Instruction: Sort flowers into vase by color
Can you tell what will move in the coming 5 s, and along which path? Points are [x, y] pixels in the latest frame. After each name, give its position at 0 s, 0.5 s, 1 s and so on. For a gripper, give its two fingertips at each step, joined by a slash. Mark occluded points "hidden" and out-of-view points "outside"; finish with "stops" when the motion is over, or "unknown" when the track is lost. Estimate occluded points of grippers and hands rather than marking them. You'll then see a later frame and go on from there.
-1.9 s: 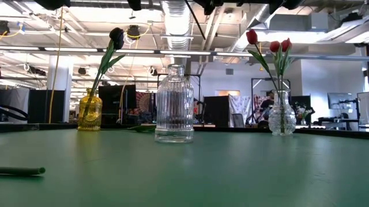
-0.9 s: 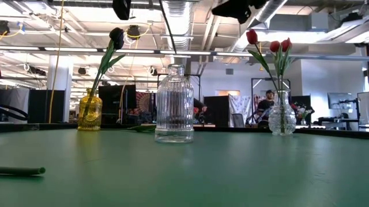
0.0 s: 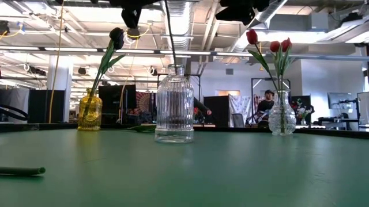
purple tulip: [169, 23] [168, 28] [163, 32] [161, 32] stops
purple tulip: [12, 171] [12, 171] [12, 171] [12, 171] [12, 171] [12, 171] [14, 169] [23, 160] hidden hidden hidden
robot's left gripper: outside [164, 8]/[164, 7] [155, 26]/[151, 16] [110, 46]/[103, 35] [47, 43]/[25, 21] outside outside outside outside outside outside
robot's right gripper: [221, 4]/[217, 18] [221, 4]/[217, 19] [221, 4]/[217, 19] [222, 6]/[218, 20] [223, 5]/[218, 20] outside/[224, 13] outside/[227, 14] outside/[228, 16] outside/[228, 15] outside/[224, 13] [231, 8]/[221, 15]

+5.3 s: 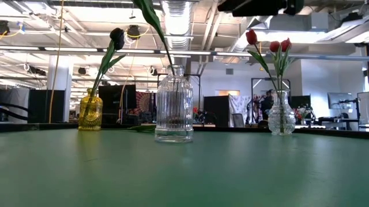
purple tulip: hidden hidden [88, 19] [98, 27] [107, 34] [121, 23] [142, 13] [171, 10] [182, 8] stops
robot's left gripper: outside outside [134, 21]/[134, 21] [144, 32]/[144, 32] [144, 31]/[144, 31] [153, 26]/[154, 20] [147, 7]/outside outside outside outside outside
robot's right gripper: [233, 14]/[219, 10] [212, 15]/outside [175, 20]/outside [166, 37]/[164, 17] [165, 34]/[165, 27] [165, 45]/[165, 44] [169, 42]/[169, 41] [169, 8]/[169, 9] outside outside outside

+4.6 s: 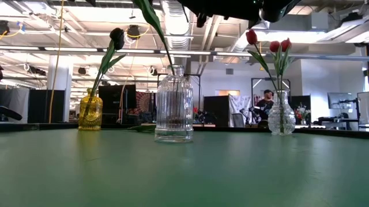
purple tulip: [183, 7] [183, 6] [180, 5] [178, 4] [175, 3] [180, 11] [181, 18] [177, 18] [168, 20] [157, 23] [157, 24]
robot's left gripper: outside outside outside outside outside outside outside outside outside outside [158, 18]/[158, 18]
robot's right gripper: outside outside outside outside outside outside outside stops

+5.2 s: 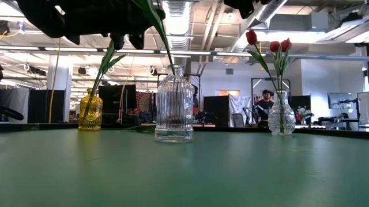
purple tulip: [160, 32] [160, 32] [159, 32] [156, 32] [153, 32] stops
purple tulip: [160, 24] [164, 23] [163, 26] [162, 28] [157, 28] [164, 35] stops
red tulip: [265, 66] [265, 66] [265, 66] [265, 66] [265, 66] [265, 66] [265, 66] [265, 66] [265, 66] [265, 66] [273, 66]
robot's left gripper: [164, 14]/[164, 14] outside [167, 12]/[167, 12] [165, 21]/[165, 21] [165, 28]/[163, 25] [162, 43]/[155, 30] [140, 56]/[135, 45] [128, 38]/[123, 31] [131, 30]/[128, 26] [163, 56]/[163, 56] [156, 97]/[154, 97]
robot's right gripper: outside/[224, 2] outside/[224, 4] outside/[224, 4] outside/[220, 9] [205, 42]/[201, 50] [193, 79]/[193, 84] [188, 90]/[188, 95] [190, 91]/[190, 96] [194, 86]/[194, 93] [195, 84]/[193, 93] [217, 83]/[213, 92]

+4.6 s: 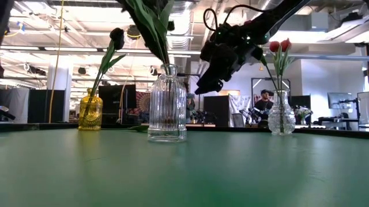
purple tulip: [144, 128] [144, 128] [144, 128] [144, 128] [147, 121] [165, 51] hidden [183, 1] [178, 11] [172, 20] [170, 23]
red tulip: [265, 66] [275, 66] [285, 67] stops
robot's left gripper: [166, 63]/[166, 63] [153, 102]/[151, 103] [145, 120]/[142, 120] [138, 129]/[134, 130] [141, 130]/[141, 130] [177, 69]/[177, 69] outside outside outside outside outside
robot's right gripper: [196, 84]/[194, 93] [220, 83]/[216, 91] [232, 83]/[227, 89] [233, 83]/[227, 90] [232, 81]/[227, 89] [237, 61]/[231, 72] [236, 56]/[231, 68] [230, 47]/[227, 61] [235, 42]/[230, 57] [240, 39]/[232, 54] [240, 39]/[232, 54]

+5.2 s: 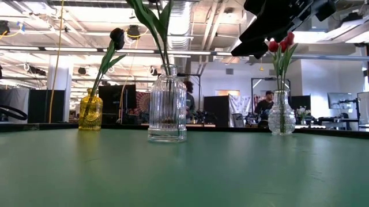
purple tulip: [163, 37] [163, 37] [163, 37] [165, 37] [171, 37] [170, 38] [165, 38] [160, 38] [163, 38] stops
purple tulip: [169, 23] [169, 24] [170, 24] [172, 25] [174, 30] [174, 31] [175, 33] [176, 35] [178, 36] stops
robot's left gripper: outside outside outside outside outside outside outside outside outside outside [111, 1]/outside
robot's right gripper: [240, 39]/[232, 54] [240, 40]/[232, 55] [240, 40]/[232, 55] [240, 40]/[232, 55] [240, 40]/[233, 55] [240, 40]/[233, 55] [240, 40]/[233, 55] [240, 40]/[233, 55] [236, 33]/[229, 50] [237, 12]/[232, 26] [238, 34]/[237, 44]

